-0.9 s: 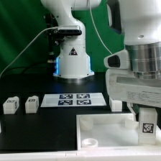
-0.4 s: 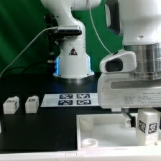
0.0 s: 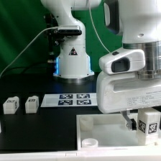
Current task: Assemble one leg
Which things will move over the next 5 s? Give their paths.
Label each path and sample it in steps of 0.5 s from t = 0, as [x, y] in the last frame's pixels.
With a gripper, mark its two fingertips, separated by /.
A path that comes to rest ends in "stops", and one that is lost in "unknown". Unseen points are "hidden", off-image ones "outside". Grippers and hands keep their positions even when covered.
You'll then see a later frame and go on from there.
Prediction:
white table leg with tags: [148, 127] [148, 127] [146, 128] [147, 128] [147, 129] [147, 129] [147, 129] [146, 128] [144, 128] [145, 128] [147, 128]
robot gripper: [135, 130]/[160, 129] [139, 129]/[159, 128] [136, 128]/[156, 131] [139, 125]/[155, 134] [143, 121]/[154, 138] [139, 123]/[160, 134] [130, 129]/[160, 132] [129, 131]/[158, 131] [133, 131]/[153, 132] [139, 129]/[151, 134] [144, 127]/[150, 136]

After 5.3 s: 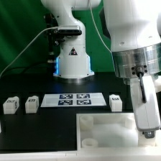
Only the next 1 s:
robot gripper: [146, 126]/[149, 136] [144, 119]/[156, 139] [147, 106]/[160, 117]

